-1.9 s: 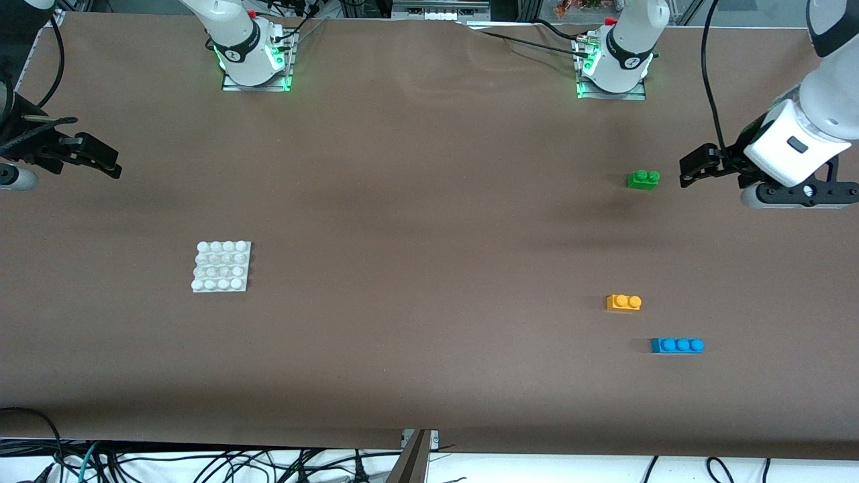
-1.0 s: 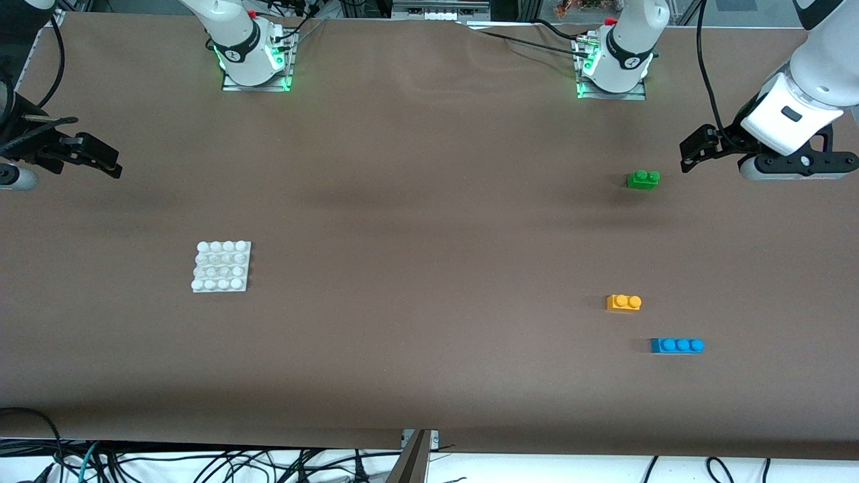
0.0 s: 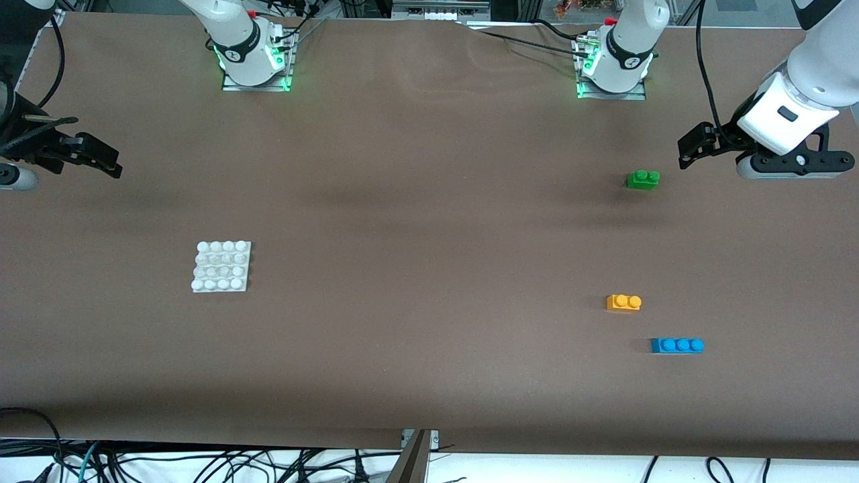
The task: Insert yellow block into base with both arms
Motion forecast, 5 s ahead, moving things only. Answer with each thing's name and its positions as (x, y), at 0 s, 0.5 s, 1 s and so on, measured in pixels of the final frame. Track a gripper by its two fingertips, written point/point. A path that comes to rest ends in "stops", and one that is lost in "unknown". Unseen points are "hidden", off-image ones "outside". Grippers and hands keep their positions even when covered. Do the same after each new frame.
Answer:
robot's right gripper: (63, 169)/(116, 173) (63, 169)/(116, 173) (63, 169)/(116, 173) (63, 169)/(116, 173) (66, 170)/(119, 174) (88, 185)/(137, 188) (123, 224)/(167, 228) (153, 247)/(190, 251) (168, 264)/(202, 267) (174, 265)/(206, 269) (182, 265)/(213, 268)

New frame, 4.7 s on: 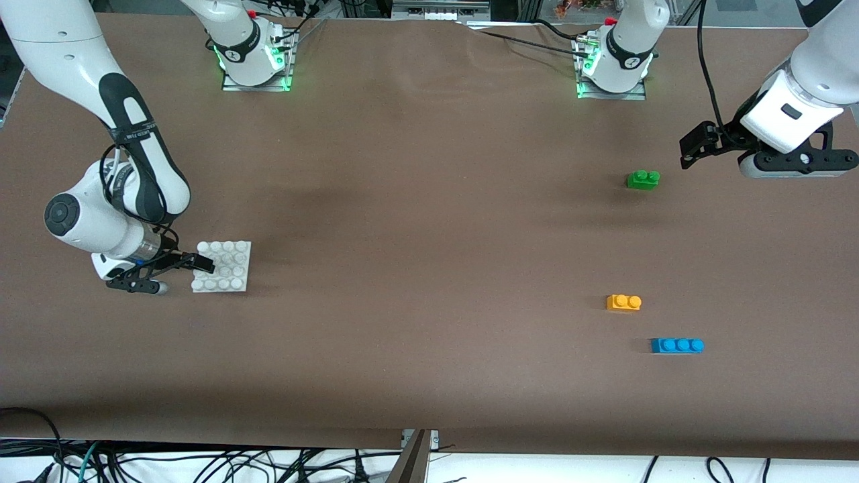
white studded base: (221, 266) (221, 266) (221, 266) (221, 266) (221, 267) (231, 265) (241, 265) (251, 267) (263, 270) (277, 272) (295, 272)
robot's right gripper: (178, 265)/(210, 269) (183, 265)/(214, 268) (185, 264)/(216, 266) (190, 263)/(218, 265) (195, 264)/(217, 264) (205, 263)/(227, 263) (214, 264)/(234, 263) (225, 266)/(245, 266) (238, 268)/(258, 268) (251, 270)/(271, 270) (269, 271)/(290, 271)

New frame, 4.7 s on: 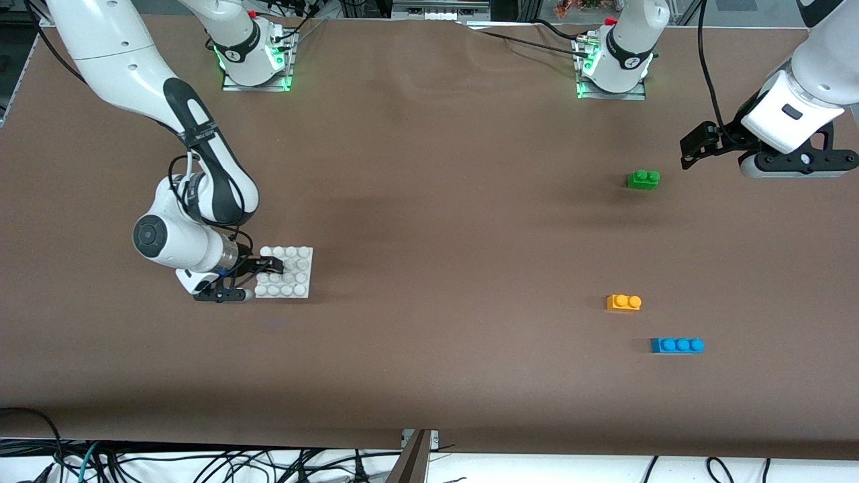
white studded base: (283, 272) (304, 272) (323, 271) (340, 270) (354, 270) (368, 269) (382, 267) (396, 266) (410, 264) (424, 260) (438, 256)
robot's right gripper: (259, 270)/(280, 270) (278, 271)/(299, 270) (295, 271)/(316, 270) (313, 270)/(334, 269) (328, 270)/(350, 268) (344, 270)/(365, 268) (358, 267)/(379, 266) (370, 265)/(392, 264) (382, 261)/(404, 262) (399, 256)/(421, 256) (414, 253)/(435, 253)

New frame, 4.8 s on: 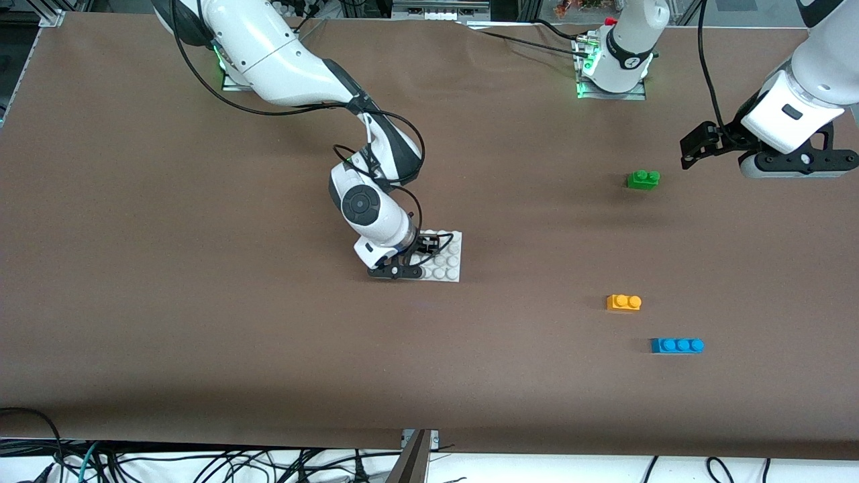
white studded base: (435, 256) (443, 256) (450, 255) (458, 255) stops
robot's left gripper: (685, 164)/(738, 163) (685, 164)/(738, 163) (685, 164)/(738, 163) (685, 164)/(738, 163) (673, 167)/(723, 168) (653, 204)/(699, 204) (629, 263)/(670, 262) (608, 282)/(645, 287) (615, 293)/(651, 299) stops
robot's right gripper: (410, 253)/(431, 253) (421, 253)/(443, 253) (432, 252)/(453, 252) (428, 252)/(461, 252) (417, 256)/(451, 257) (358, 260)/(395, 260) (286, 265)/(326, 264) (204, 255)/(246, 257) (122, 197)/(169, 200) (72, 151)/(123, 153) (78, 160)/(130, 162)

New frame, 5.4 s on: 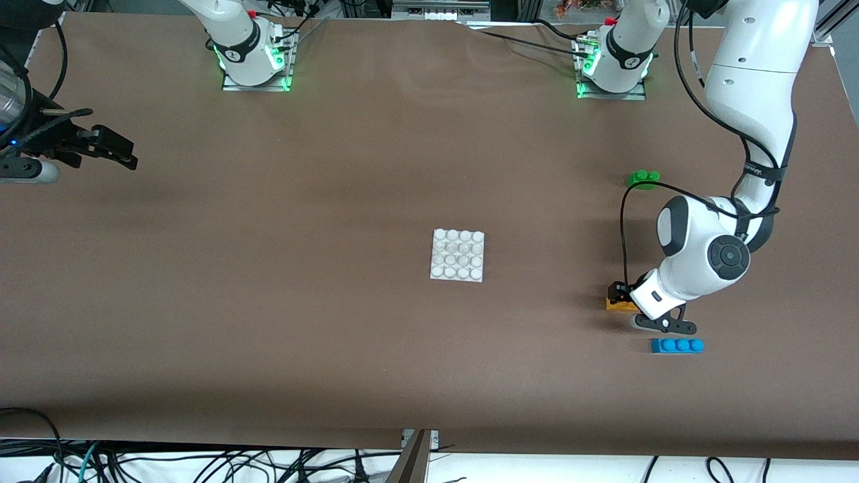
yellow block: (624, 303) (625, 304) (610, 294) (533, 273) (475, 253) (459, 247) stops
robot's left gripper: (613, 299)/(640, 304) (618, 302)/(642, 306) (602, 289)/(627, 294) (521, 266)/(546, 268) (462, 249)/(486, 253) (446, 242)/(469, 245) (447, 242)/(470, 246) (448, 242)/(471, 246) (445, 242)/(474, 247) (474, 253)/(514, 255) (584, 261)/(630, 252)
robot's right gripper: (81, 163)/(132, 165) (81, 163)/(133, 165) (83, 163)/(134, 165) (92, 164)/(143, 164) (92, 164)/(143, 164) (92, 164)/(143, 164) (93, 164)/(144, 164) (105, 164)/(157, 165) stops

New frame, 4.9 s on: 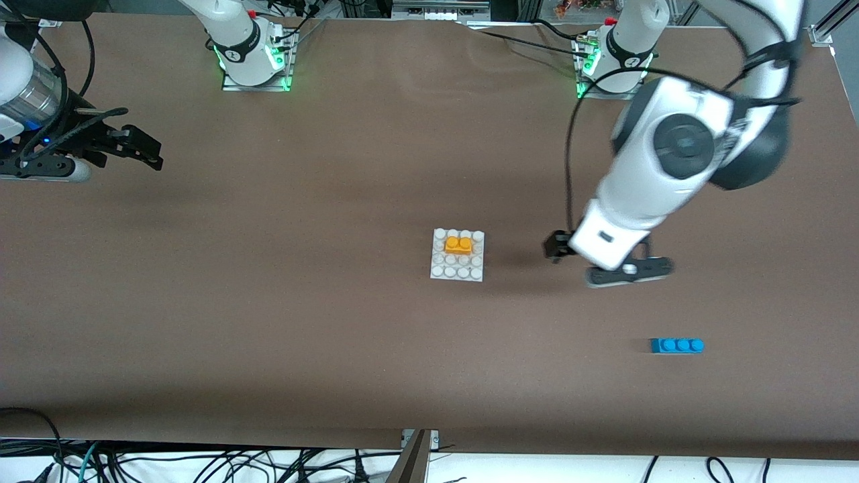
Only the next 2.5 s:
robot's left gripper: (553, 257)/(599, 251) (640, 234)/(690, 229) (652, 231)/(703, 230) (688, 221)/(741, 222) (738, 194)/(791, 194) (732, 193)/(785, 194)

